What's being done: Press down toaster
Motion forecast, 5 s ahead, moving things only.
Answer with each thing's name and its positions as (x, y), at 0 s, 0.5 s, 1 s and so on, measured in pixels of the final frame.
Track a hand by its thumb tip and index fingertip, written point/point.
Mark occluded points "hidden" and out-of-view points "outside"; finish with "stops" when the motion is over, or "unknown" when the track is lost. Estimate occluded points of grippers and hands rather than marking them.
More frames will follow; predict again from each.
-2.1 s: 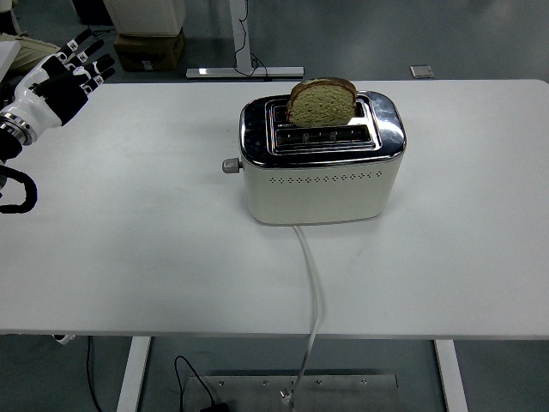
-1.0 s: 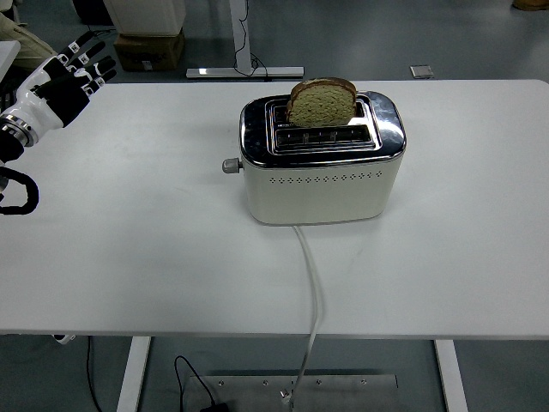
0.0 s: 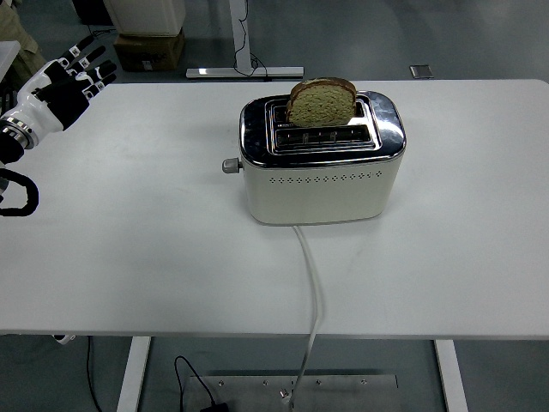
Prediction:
black and white robot hand: (115, 66)/(93, 37) (122, 62)/(104, 23) (138, 71)/(128, 6) (148, 149)/(178, 69) (142, 202)/(184, 127) (169, 217)/(207, 147) (179, 226)/(216, 157) (183, 230)/(218, 163) (188, 229)/(223, 163) (191, 226)/(227, 159) (196, 227)/(231, 161)

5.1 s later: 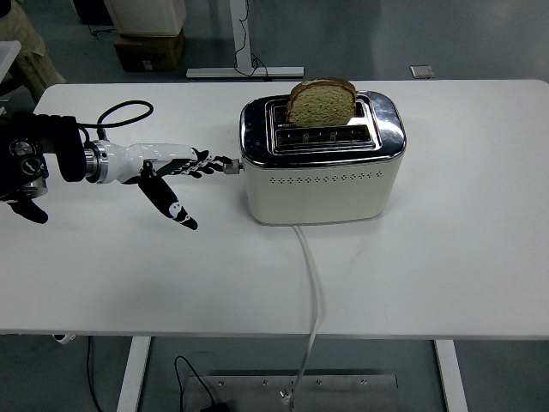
gray toaster lever: (232, 167) (232, 172) (234, 175) (236, 178) (236, 183) (235, 178) (232, 165) stops
slice of bread: (322, 108) (321, 116) (323, 120) (323, 125) (323, 128) (325, 127) (327, 107) stops
black and white robot hand: (196, 227)/(232, 161) (199, 232)/(233, 167) (202, 236)/(236, 171) (204, 239)/(237, 174) (205, 245)/(236, 180) (198, 255)/(228, 191) (176, 249)/(206, 185) (172, 178)/(200, 104) (193, 72)/(205, 13) (173, 6)/(161, 0) (145, 13)/(120, 3)

